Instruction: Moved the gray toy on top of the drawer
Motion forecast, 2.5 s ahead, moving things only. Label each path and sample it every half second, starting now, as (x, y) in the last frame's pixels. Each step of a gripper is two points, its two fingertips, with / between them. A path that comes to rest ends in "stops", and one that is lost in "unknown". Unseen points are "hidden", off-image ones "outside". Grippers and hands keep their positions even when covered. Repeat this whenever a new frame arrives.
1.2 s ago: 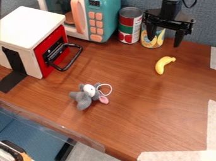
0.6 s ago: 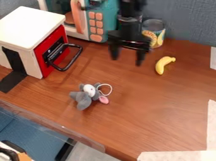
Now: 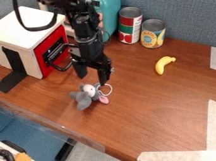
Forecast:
gray plush toy: (88, 95) (85, 96) (70, 62) (51, 25) (25, 16) (23, 21)
black robot gripper: (82, 78)/(103, 85) (77, 91)/(96, 99) (62, 57)/(80, 63) (43, 20)/(61, 25) (18, 11)/(34, 15) (15, 17)/(33, 20)

